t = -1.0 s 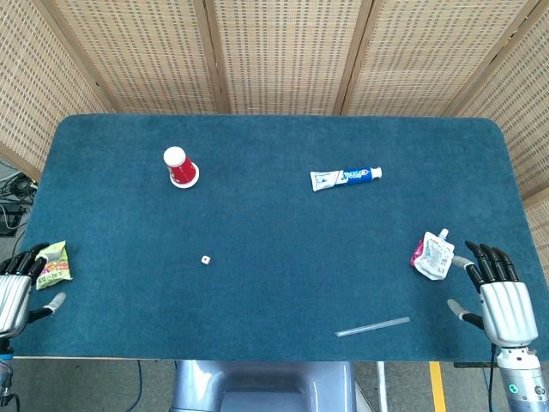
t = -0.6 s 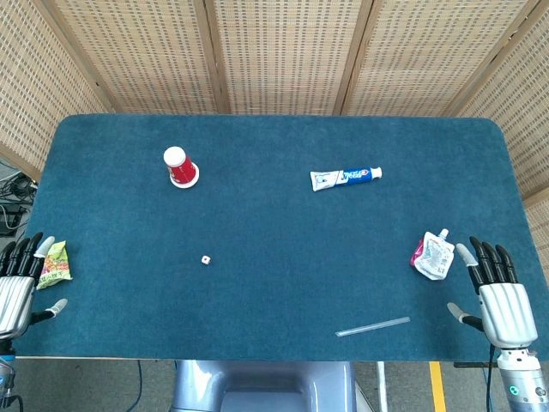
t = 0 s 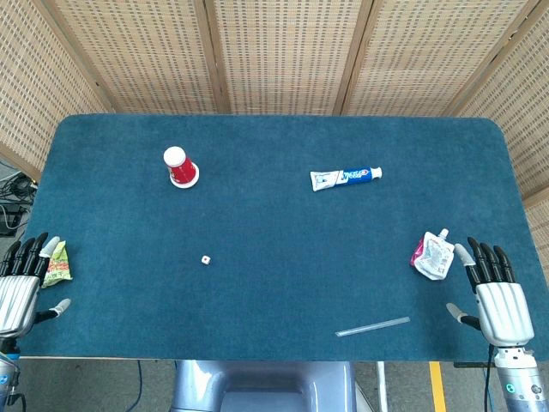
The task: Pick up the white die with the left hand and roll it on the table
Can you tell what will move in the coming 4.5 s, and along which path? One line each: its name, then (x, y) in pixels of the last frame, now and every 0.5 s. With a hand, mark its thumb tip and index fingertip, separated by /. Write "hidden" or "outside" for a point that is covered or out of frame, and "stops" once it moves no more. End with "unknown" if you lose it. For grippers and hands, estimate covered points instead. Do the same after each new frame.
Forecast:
white die: (206, 260) (206, 260) (206, 260) (206, 260) (206, 261) (205, 262) (206, 251) (217, 226) (237, 262) (243, 277)
left robot hand: (69, 301)/(57, 239) (106, 275)/(112, 239) (165, 265)/(176, 239) (188, 266)/(199, 247) (199, 268)/(207, 253) (203, 269)/(209, 257) (205, 257)/(210, 246) (215, 233)/(221, 220) (214, 234)/(229, 199) (190, 241)/(203, 194)
right robot hand: (449, 306)/(456, 245) (455, 303)/(469, 243) (460, 301)/(476, 241) (467, 298)/(487, 238) (470, 297)/(492, 237) (471, 297)/(492, 236) stops

